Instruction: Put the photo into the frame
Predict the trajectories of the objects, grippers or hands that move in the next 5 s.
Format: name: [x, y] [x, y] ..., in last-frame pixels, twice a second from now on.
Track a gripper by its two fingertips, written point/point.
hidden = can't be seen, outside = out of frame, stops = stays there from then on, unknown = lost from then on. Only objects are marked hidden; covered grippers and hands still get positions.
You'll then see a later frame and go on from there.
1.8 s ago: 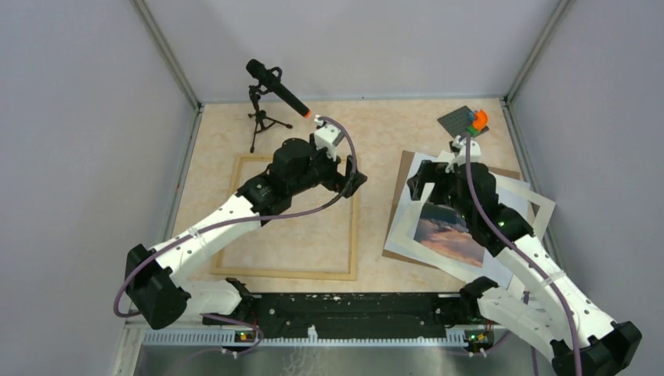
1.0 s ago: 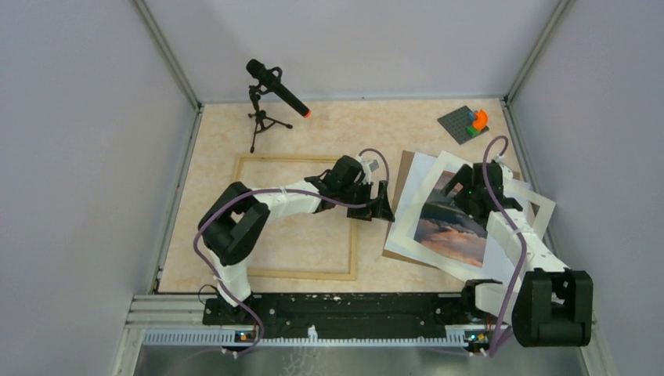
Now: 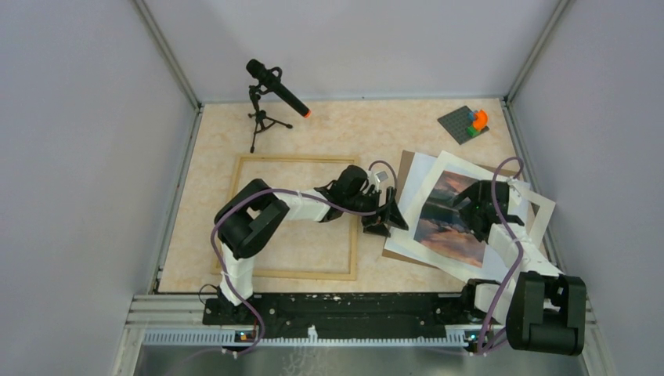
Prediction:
clear glazing sheet: [458, 220] [458, 220] [457, 218] [422, 212] [370, 215] [344, 216] [348, 217] [351, 217] [340, 216] [315, 215] [300, 215]
cream mat board: [472, 222] [472, 222] [472, 222] [472, 222] [472, 222] [471, 222] [471, 222] [471, 222] [470, 222] [463, 221] [457, 221]
sunset photo with white border: [456, 217] [456, 217] [456, 217] [456, 217] [456, 217] [456, 217] [455, 217] [454, 217] [454, 217] [447, 218] [442, 218]
robot's left gripper: [392, 235]/[408, 228] [395, 228]/[401, 224] [398, 224]/[398, 224] [358, 208]/[358, 208] [295, 217]/[295, 217] [281, 220]/[281, 220] [292, 218]/[293, 218] [292, 227]/[301, 221] [287, 219]/[287, 219] [238, 215]/[238, 215] [235, 217]/[235, 217]
robot's right gripper: [453, 204]/[471, 227] [450, 203]/[468, 226] [441, 204]/[461, 223] [429, 194]/[453, 206] [411, 197]/[431, 208] [415, 205]/[432, 218] [402, 207]/[416, 217] [400, 206]/[414, 216] [397, 206]/[411, 215] [391, 210]/[407, 216] [379, 215]/[398, 218]

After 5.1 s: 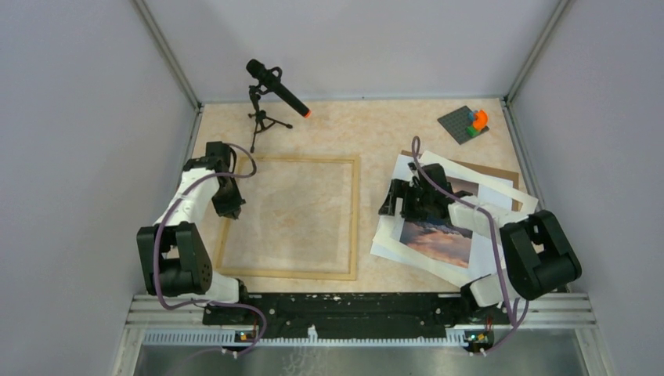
wooden picture frame: [292, 216] [292, 216] [292, 216] [299, 214] [304, 210] stops
robot's left gripper: [236, 218]/[236, 218] [238, 218]/[238, 218] [243, 216]/[243, 216] [247, 217]/[247, 217] [259, 212]/[259, 212] [263, 199]/[263, 199] [263, 200]/[263, 200] [271, 201]/[271, 201] [272, 205]/[272, 205] [269, 215]/[271, 213] [260, 225]/[269, 214]
robot's right gripper: [381, 211]/[402, 214] [373, 202]/[397, 203] [354, 202]/[370, 202] [361, 187]/[366, 187] [364, 176]/[368, 176] [359, 180]/[374, 179] [359, 191]/[375, 193] [363, 186]/[377, 189] [370, 181]/[383, 186] [368, 187]/[382, 191] [367, 189]/[381, 192]

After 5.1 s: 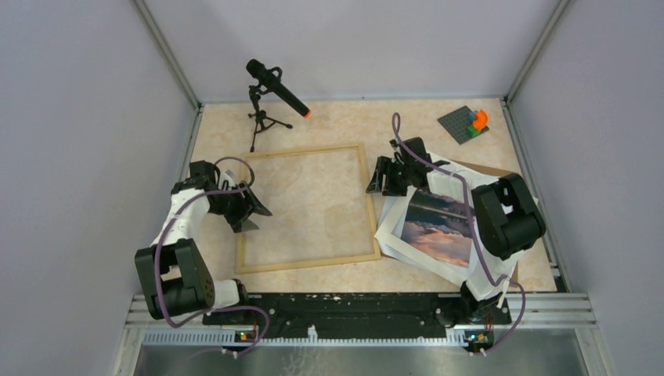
clear glazing sheet: [306, 207] [306, 207] [306, 207] [306, 207] [304, 201] [301, 188] [315, 175] [333, 172] [327, 182] [319, 193] [311, 203]
robot's left gripper: [259, 226]/[271, 214] [254, 219]/[265, 208] [249, 212]/[257, 202] [256, 203]/[257, 202] [252, 186]/[252, 186] [262, 157]/[262, 157] [293, 134]/[293, 134] [305, 128]/[305, 128] [277, 183]/[277, 183] [268, 197]/[268, 197] [268, 200]/[268, 200]
robot's right gripper: [367, 190]/[381, 193] [367, 195]/[380, 197] [367, 195]/[380, 197] [370, 195]/[383, 197] [371, 194]/[384, 195] [371, 193]/[384, 195] [382, 191]/[396, 194] stops

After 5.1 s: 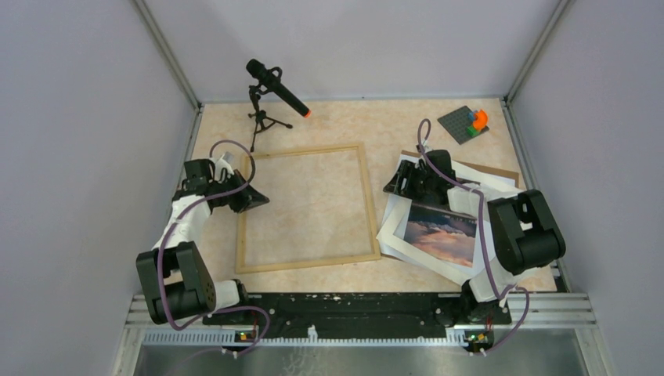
robot's left gripper: [268, 199]/[268, 199] [264, 197]/[264, 197] [261, 192]/[261, 192] [261, 191]/[261, 191] [264, 196]/[264, 196] [263, 194]/[263, 194] [262, 193]/[262, 193] [261, 190]/[261, 190] [263, 187]/[263, 187] stops

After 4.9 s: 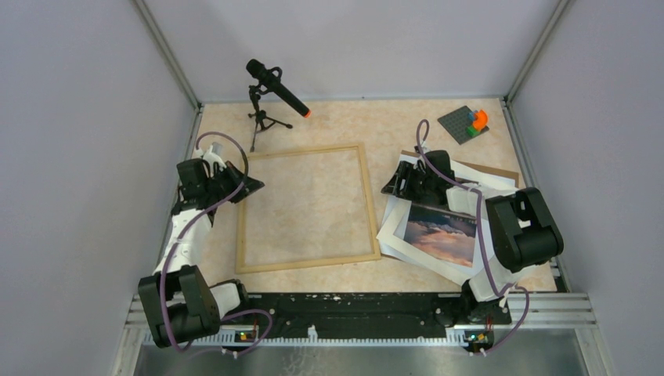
robot's left gripper: [263, 183]/[263, 183] [265, 188]/[265, 188] [264, 187]/[264, 187] [265, 185]/[265, 185] [269, 183]/[269, 183] [268, 180]/[268, 180] [269, 177]/[269, 177] [268, 183]/[268, 183] [266, 194]/[266, 194] [259, 209]/[266, 201] [250, 214]/[266, 200]

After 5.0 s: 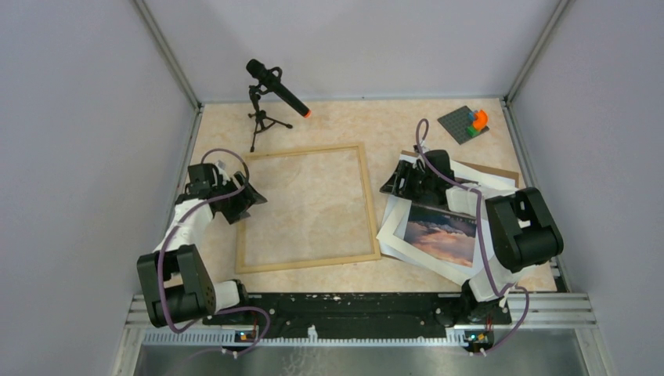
robot's left gripper: [250, 213]/[266, 200] [238, 220]/[259, 203] [239, 219]/[263, 204] [242, 219]/[265, 205] [248, 217]/[268, 201] [241, 214]/[264, 199] [317, 218]/[340, 219] [330, 227]/[351, 230] [332, 238]/[349, 240] [334, 236]/[353, 238] [336, 235]/[356, 240]
robot's right gripper: [381, 189]/[394, 193] [379, 191]/[392, 195] [379, 192]/[391, 196] [376, 193]/[389, 197] [367, 195]/[379, 198] [370, 198]/[376, 199] [374, 199]/[379, 200] [378, 210]/[387, 210] [374, 210]/[383, 210] stops

